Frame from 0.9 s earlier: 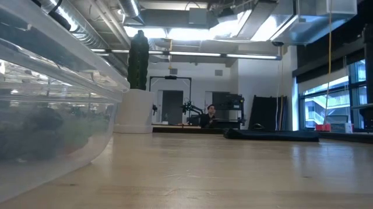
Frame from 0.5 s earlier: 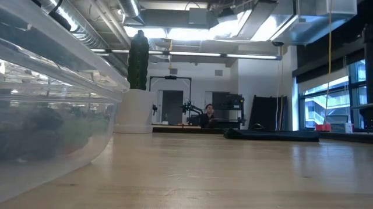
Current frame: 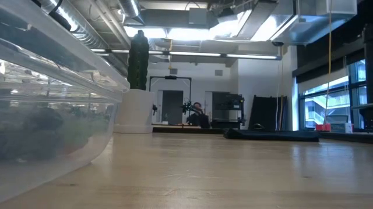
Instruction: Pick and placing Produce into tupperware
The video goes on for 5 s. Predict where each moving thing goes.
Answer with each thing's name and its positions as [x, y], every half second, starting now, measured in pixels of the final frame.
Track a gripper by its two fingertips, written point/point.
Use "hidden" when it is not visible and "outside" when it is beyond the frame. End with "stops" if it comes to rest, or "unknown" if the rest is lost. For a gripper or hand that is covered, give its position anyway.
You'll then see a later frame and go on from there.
dark produce item: hidden hidden hidden hidden hidden hidden hidden hidden hidden [35, 70] [23, 103]
robot's right gripper: outside outside outside outside outside outside [302, 46]/[302, 55] outside outside [4, 50]/[16, 63] [19, 27]/[37, 56]

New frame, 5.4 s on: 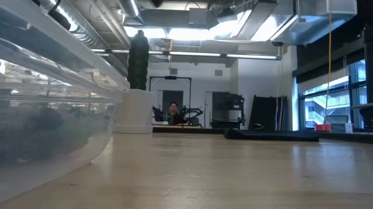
robot's left gripper: [102, 63]/[101, 61] [102, 64]/[101, 61] [102, 64]/[101, 61] [102, 64]/[101, 61] [102, 55]/[101, 53] [102, 51]/[102, 48] stops
robot's right gripper: outside [223, 1]/[221, 12] [259, 48]/[257, 53] [274, 64]/[275, 68] [278, 69]/[279, 72] stops

